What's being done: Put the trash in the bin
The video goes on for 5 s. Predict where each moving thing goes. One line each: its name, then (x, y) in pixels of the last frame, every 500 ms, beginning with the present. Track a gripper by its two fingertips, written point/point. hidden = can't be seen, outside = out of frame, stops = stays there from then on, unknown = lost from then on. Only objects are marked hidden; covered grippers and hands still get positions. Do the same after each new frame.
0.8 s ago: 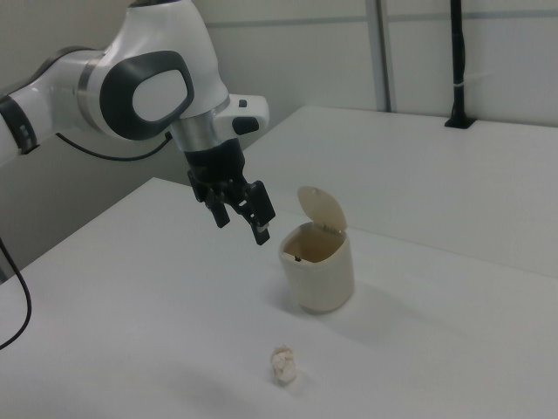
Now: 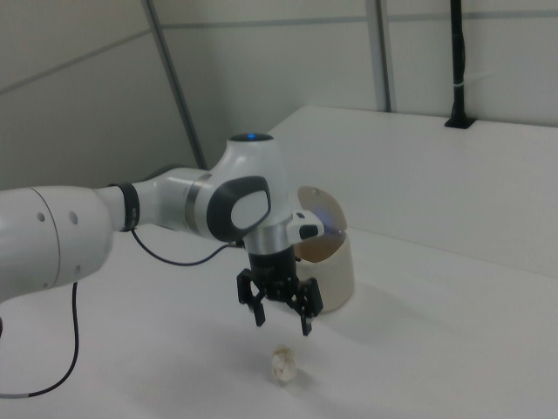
crumpled paper ball: (283, 365) (288, 337) (293, 308) (297, 280) hidden hidden hidden hidden hidden hidden hidden
gripper: (306, 331)/(264, 323) (306, 359)/(264, 351) (296, 364)/(275, 361) (308, 284)/(294, 283) (315, 247)/(299, 245) (309, 245)/(275, 236) (283, 247)/(248, 235) (264, 261)/(228, 246) stops

